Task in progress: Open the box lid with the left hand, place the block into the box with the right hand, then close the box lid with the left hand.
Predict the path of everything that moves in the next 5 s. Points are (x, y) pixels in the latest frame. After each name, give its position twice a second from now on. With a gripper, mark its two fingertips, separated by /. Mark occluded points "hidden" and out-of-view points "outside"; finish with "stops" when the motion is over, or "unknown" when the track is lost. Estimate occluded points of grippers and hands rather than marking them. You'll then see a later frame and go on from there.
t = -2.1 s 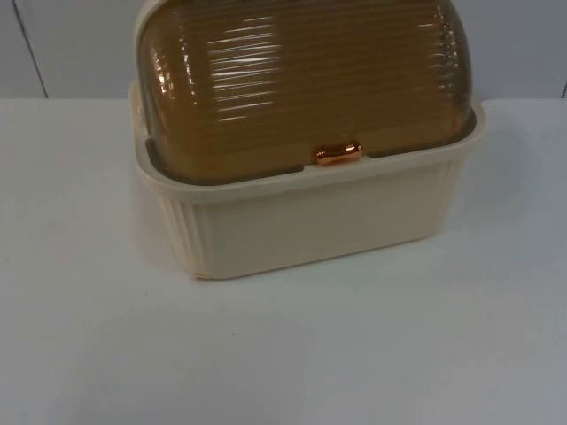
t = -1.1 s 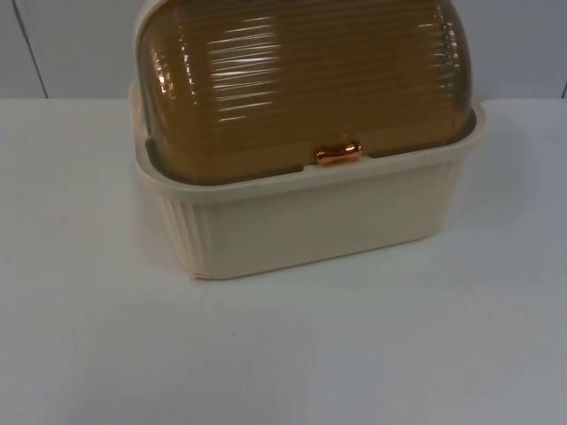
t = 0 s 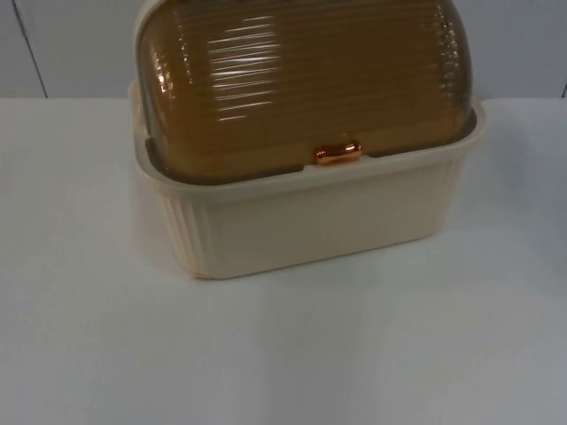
amber ribbed box lid: (304, 78) (304, 78) (304, 78) (304, 78) (304, 78) (304, 78) (304, 78) (304, 69) (303, 39) (299, 23) (297, 19)
robot's left gripper: outside outside (349, 71)/(344, 190) (350, 113)/(343, 194) (387, 166)/(387, 166) (354, 168)/(354, 168) (359, 173)/(359, 173) (340, 158)/(340, 158) (335, 113)/(335, 113) outside outside

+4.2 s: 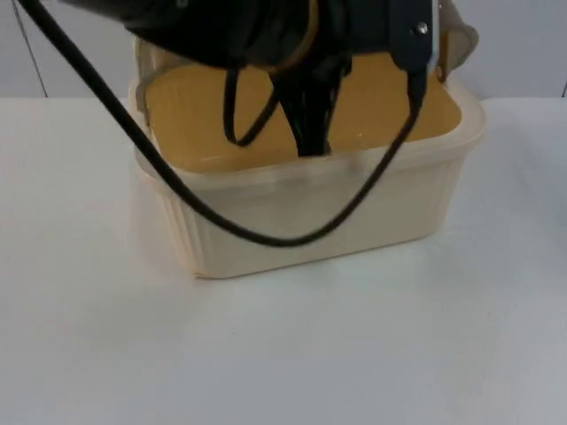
robot's left gripper: (337, 64)/(337, 64) outside outside outside outside outside outside outside outside outside outside

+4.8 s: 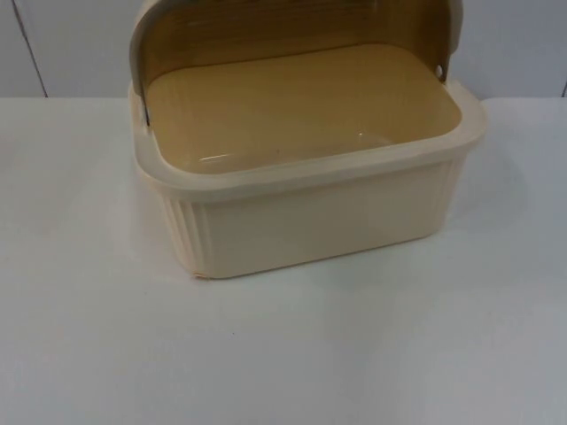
red block: hidden hidden hidden hidden (505, 5) (464, 32) (413, 64) (383, 84) hidden hidden hidden
robot's right gripper: outside outside outside outside outside (429, 38)/(469, 20) (368, 70)/(406, 52) (367, 61)/(406, 47) (357, 90)/(408, 71) (354, 91)/(424, 65) (408, 38)/(483, 11)

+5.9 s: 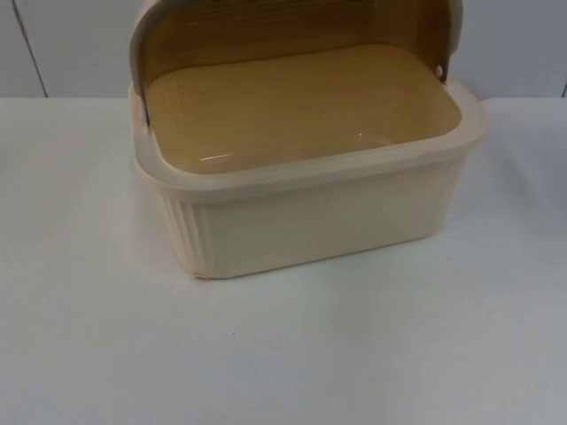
amber ribbed box lid: (297, 19) (297, 19) (297, 19) (297, 19) (297, 19) (297, 19) (297, 19) (298, 20) (300, 23) (302, 35) (304, 72)
robot's left gripper: outside outside outside outside outside outside outside outside (331, 5)/(331, 5) (331, 55)/(331, 55) (325, 173)/(325, 173)

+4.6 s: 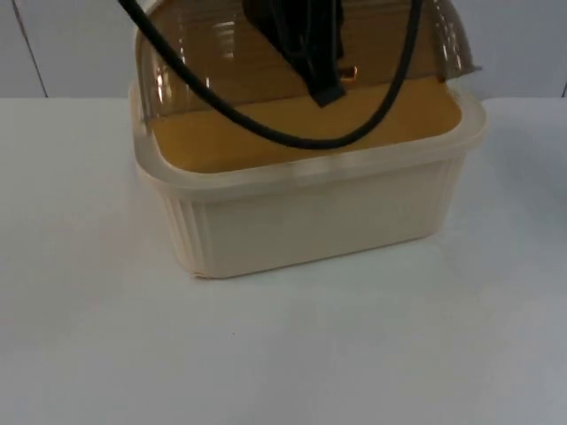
amber ribbed box lid: (302, 46) (304, 78) stops
robot's left gripper: (334, 76)/(334, 77) (330, 179)/(330, 180) (415, 170)/(416, 170) outside outside outside outside outside outside outside outside

